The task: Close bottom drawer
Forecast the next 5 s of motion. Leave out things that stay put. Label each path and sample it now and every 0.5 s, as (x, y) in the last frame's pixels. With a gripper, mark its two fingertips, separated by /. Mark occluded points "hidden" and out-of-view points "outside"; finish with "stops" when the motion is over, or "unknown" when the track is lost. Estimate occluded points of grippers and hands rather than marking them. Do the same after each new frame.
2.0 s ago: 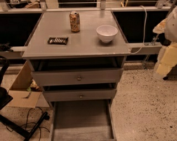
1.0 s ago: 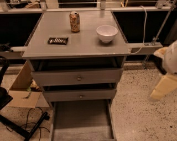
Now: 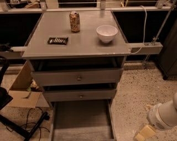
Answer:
robot gripper with yellow fingers: (146, 106)/(136, 140) (141, 110)/(129, 140) (131, 121)/(121, 140) (124, 125)/(115, 140) (118, 129)/(112, 140) (114, 134)/(111, 140) (110, 138)/(110, 140) (107, 140)/(107, 140) outside outside outside

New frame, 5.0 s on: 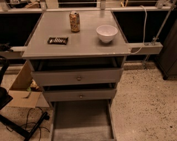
gray wooden bottom drawer: (82, 122) (82, 121) (82, 121) (82, 120) (82, 119) (82, 116) (82, 113) (82, 111) (82, 110) (82, 108) (82, 107)
robot gripper with yellow fingers: outside outside outside (94, 140)/(94, 140) (93, 140)/(93, 140) (93, 133)/(94, 134) (92, 126)/(93, 128) (93, 121)/(93, 123) (93, 117)/(93, 118) (92, 113)/(92, 114) (91, 111)/(92, 113)

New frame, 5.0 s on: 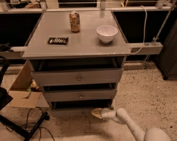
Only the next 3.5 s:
robot gripper with yellow fingers: (91, 111)/(92, 113) (92, 109)/(91, 111) (92, 108)/(90, 112) (93, 106)/(90, 120) (93, 106)/(90, 117) (94, 107)/(93, 112) (101, 108)/(101, 109) (109, 104)/(109, 106)

